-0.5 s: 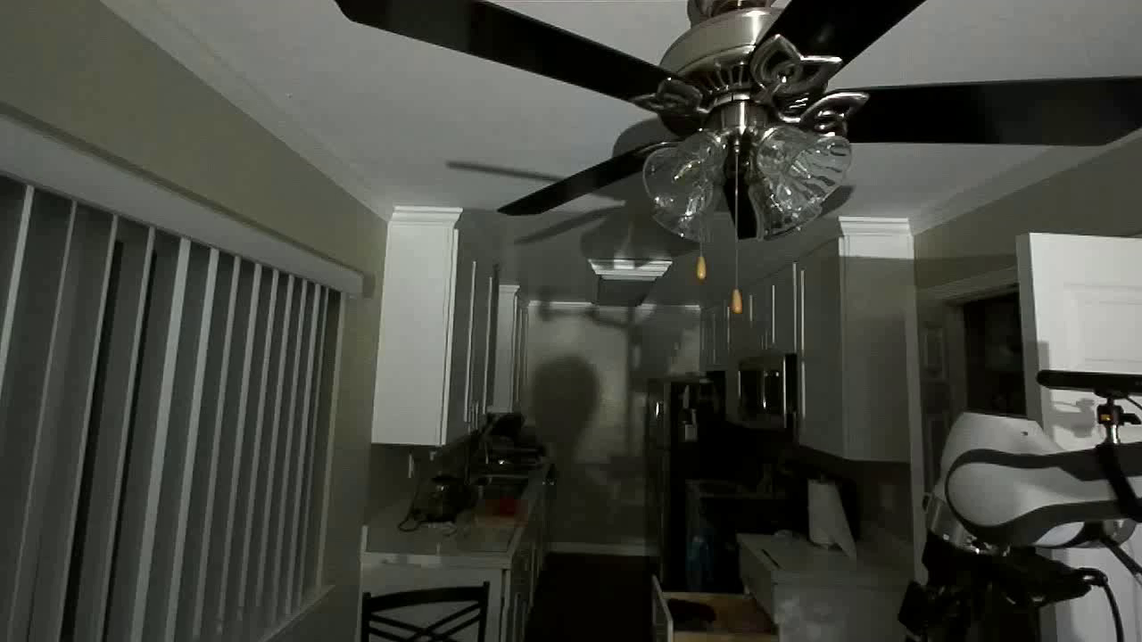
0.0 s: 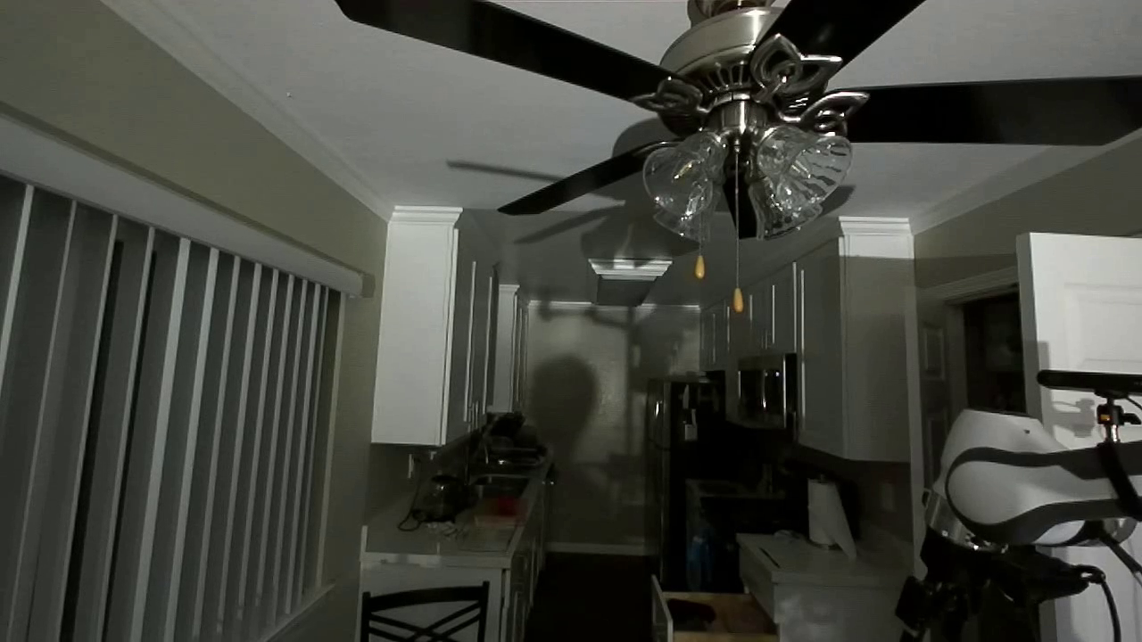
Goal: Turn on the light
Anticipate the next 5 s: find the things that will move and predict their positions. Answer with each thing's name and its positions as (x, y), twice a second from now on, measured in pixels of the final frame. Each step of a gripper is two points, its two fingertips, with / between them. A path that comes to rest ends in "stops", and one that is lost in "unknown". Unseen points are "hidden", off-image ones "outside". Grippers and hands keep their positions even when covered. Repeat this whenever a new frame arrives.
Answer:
gripper: (948, 639)/outside (913, 518)/(878, 527) (888, 441)/(850, 443) (885, 436)/(847, 437) (801, 374)/(769, 377) (762, 339)/(729, 341) (748, 304)/(715, 303) (740, 300)/(707, 297) (734, 298)/(713, 296) (727, 299)/(722, 299) (731, 303)/(729, 302)

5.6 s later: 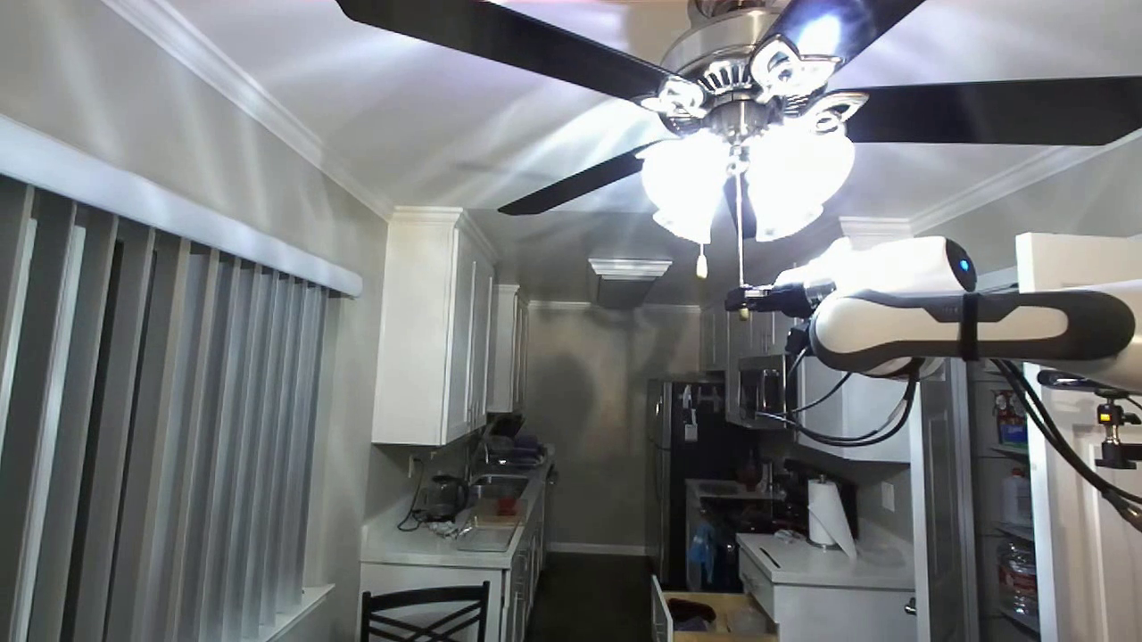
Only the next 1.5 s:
gripper: (727, 306)/(724, 306) (734, 320)/(717, 317) (748, 367)/(717, 363) (757, 390)/(725, 386)

